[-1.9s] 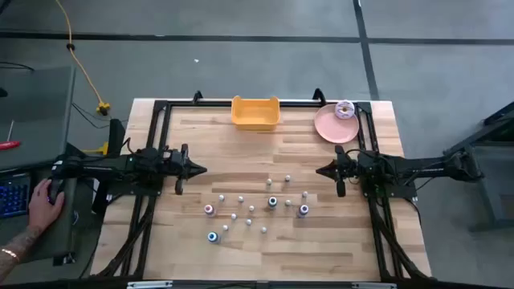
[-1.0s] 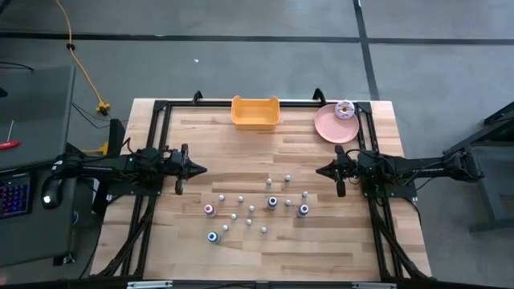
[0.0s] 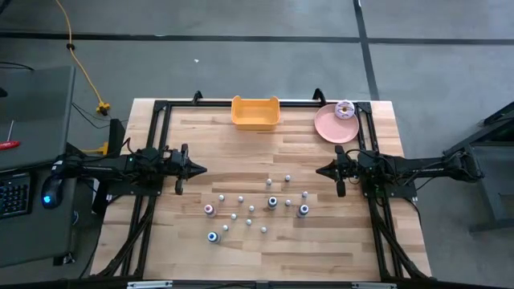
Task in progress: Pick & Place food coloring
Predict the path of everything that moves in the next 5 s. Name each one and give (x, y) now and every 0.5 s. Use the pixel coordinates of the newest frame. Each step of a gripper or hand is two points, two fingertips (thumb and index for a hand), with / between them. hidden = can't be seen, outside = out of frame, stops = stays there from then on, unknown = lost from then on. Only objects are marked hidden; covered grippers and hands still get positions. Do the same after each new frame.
right gripper: (316, 170)/(316, 172) (316, 168)/(316, 170) (316, 165)/(316, 166) (317, 157)/(317, 158) (318, 148)/(318, 149) (312, 145)/(312, 146) (303, 140)/(303, 141) (294, 143)/(294, 144) (292, 156)/(294, 157) (290, 166)/(296, 169) (287, 173)/(297, 177)

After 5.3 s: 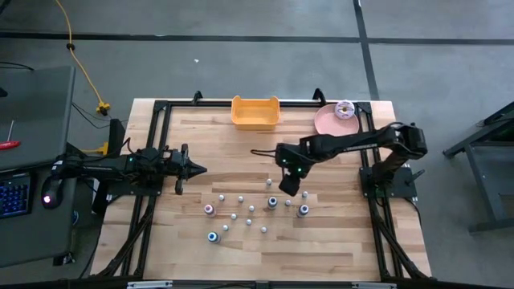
right gripper: (285, 177)/(296, 181) (284, 176)/(296, 177) (282, 174)/(293, 179) (281, 174)/(292, 180) (282, 175)/(292, 181) (283, 176)/(290, 180) (284, 177)/(289, 180) (284, 177)/(289, 180) (282, 172)/(287, 175) (282, 141)/(287, 144) (273, 118)/(278, 122)

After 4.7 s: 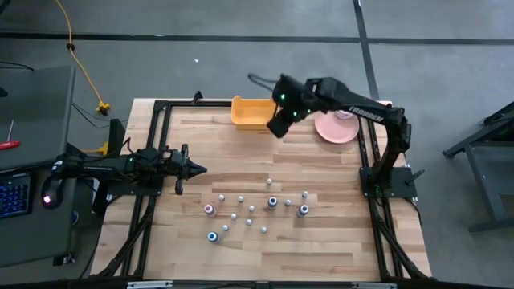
right gripper: (282, 125)/(287, 128) (267, 114)/(271, 117) (263, 115)/(267, 118) (263, 117)/(267, 120) (263, 117)/(268, 120) (262, 116)/(269, 121) (262, 115)/(269, 121) (264, 121)/(273, 126) (271, 136)/(282, 138) (273, 153)/(284, 155) (267, 170)/(278, 175)
human hand: outside outside (259, 272)/(265, 276) (258, 259)/(265, 264) (259, 254)/(267, 260) (259, 255)/(266, 260) (258, 256)/(265, 261) (258, 256)/(265, 261) outside outside outside

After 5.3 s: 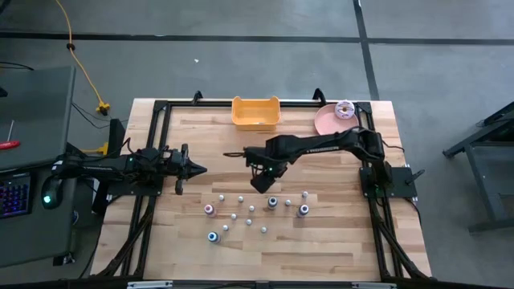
right gripper: (264, 175)/(274, 181) (264, 176)/(274, 183) (264, 177)/(274, 184) (265, 178)/(273, 184) (266, 179)/(273, 185) (266, 180)/(272, 184) (267, 181)/(271, 184) (267, 180)/(271, 183) (267, 166)/(272, 169) (269, 135)/(274, 138) (262, 115)/(266, 119)

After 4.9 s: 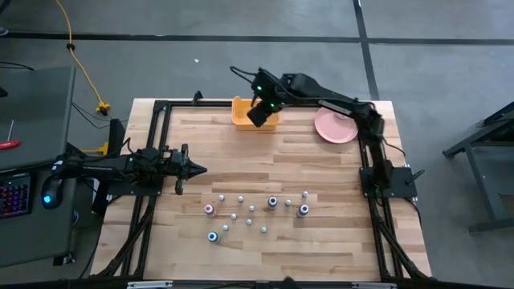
right gripper: (262, 115)/(267, 119) (261, 115)/(265, 119) (259, 116)/(264, 120) (259, 116)/(263, 120) (259, 117)/(263, 121) (257, 115)/(265, 122) (262, 116)/(271, 122) (267, 117)/(276, 122) (271, 141)/(282, 146) (299, 162)/(308, 169) (303, 175)/(312, 181)

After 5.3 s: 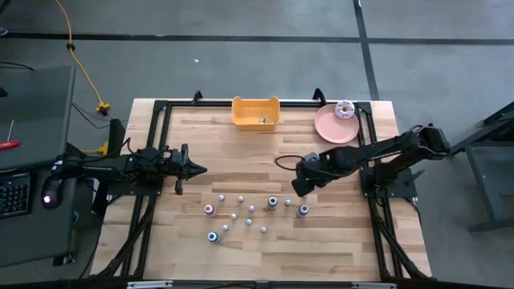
right gripper: (305, 182)/(315, 189) (302, 187)/(311, 193) (300, 190)/(309, 197) (301, 191)/(308, 197) (301, 192)/(308, 197) (302, 193)/(307, 197) (298, 184)/(303, 188) (294, 173)/(298, 177) (286, 158)/(291, 162) (266, 131)/(271, 135) (255, 114)/(259, 118)

